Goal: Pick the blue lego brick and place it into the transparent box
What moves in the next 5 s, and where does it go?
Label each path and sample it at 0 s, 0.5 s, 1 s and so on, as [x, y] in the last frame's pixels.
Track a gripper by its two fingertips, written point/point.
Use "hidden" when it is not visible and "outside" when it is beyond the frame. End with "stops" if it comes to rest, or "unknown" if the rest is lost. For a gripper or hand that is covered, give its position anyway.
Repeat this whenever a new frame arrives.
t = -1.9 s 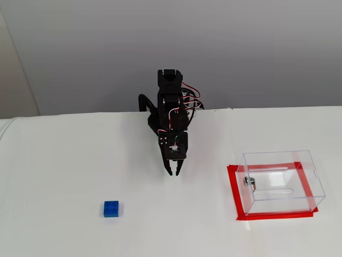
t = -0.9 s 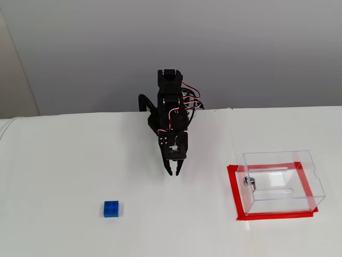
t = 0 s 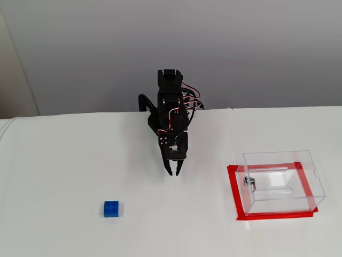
gripper: [175, 174]/[173, 174] [175, 174]/[173, 174] [175, 174]/[173, 174] [175, 174]/[173, 174] [175, 174]/[173, 174] [175, 174]/[173, 174] [179, 173]/[177, 173] [183, 170]/[181, 170] [177, 172]/[175, 172] [164, 184]/[162, 184] [146, 194]/[144, 193]

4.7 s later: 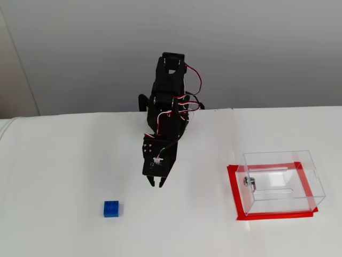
blue lego brick: [111, 209] [111, 209] [111, 209] [111, 209] [111, 209] [111, 209] [111, 209] [110, 211] [116, 210] [131, 202] [156, 193]
gripper: [157, 188]/[154, 188] [139, 197]/[137, 196] [123, 199]/[120, 197] [108, 205]/[101, 198] [107, 209]/[100, 198] [110, 211]/[105, 200] [114, 215]/[109, 203] [115, 216]/[111, 208] [113, 222]/[108, 215] [121, 218]/[112, 213] [162, 204]/[150, 202]

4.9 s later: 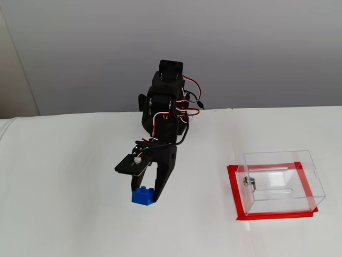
blue lego brick: [143, 196] [208, 182] [266, 159] [285, 153] [285, 162] [281, 168] [275, 173] [270, 177] [266, 180] stops
gripper: [152, 206]/[140, 204] [211, 191]/[198, 192] [269, 164]/[261, 170] [288, 152]/[284, 159] [286, 160]/[283, 167] [286, 161]/[280, 172] [286, 161]/[280, 173] [286, 161]/[284, 165] [279, 161]/[279, 161] [228, 167]/[228, 167] [186, 164]/[186, 164]

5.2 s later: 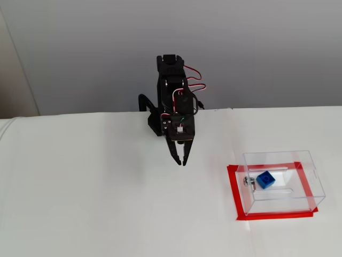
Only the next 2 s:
gripper: [183, 164]/[183, 164] [181, 171]/[181, 171] [178, 175]/[178, 175] [176, 173]/[176, 173] [175, 173]/[175, 173]

